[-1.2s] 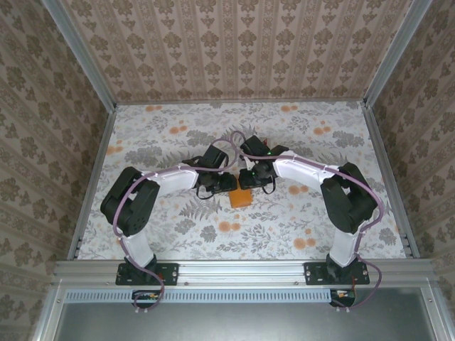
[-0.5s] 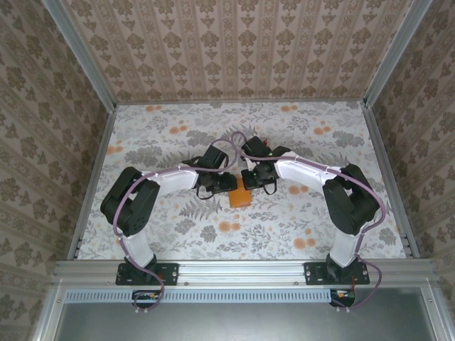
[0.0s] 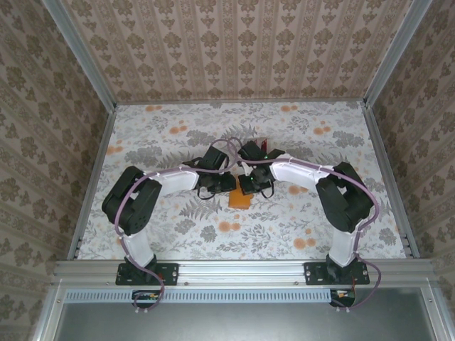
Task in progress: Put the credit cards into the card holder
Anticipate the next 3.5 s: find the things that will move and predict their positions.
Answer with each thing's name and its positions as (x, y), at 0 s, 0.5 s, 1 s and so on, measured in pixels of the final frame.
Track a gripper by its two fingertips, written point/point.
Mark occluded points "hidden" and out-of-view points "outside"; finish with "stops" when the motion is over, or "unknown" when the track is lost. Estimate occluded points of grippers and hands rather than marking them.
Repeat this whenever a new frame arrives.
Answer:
robot's left gripper: (229, 188)/(233, 187) (230, 188)/(234, 187) (230, 188)/(234, 187) (230, 188)/(234, 187) (229, 188)/(234, 187) (203, 163)/(216, 160) (128, 172)/(153, 161) (116, 184)/(141, 175)
robot's right gripper: (245, 191)/(245, 191) (243, 192)/(243, 192) (243, 192)/(243, 192) (244, 192)/(244, 192) (243, 192)/(243, 192) (249, 171)/(258, 168) (303, 151)/(327, 154) (313, 161)/(339, 164)

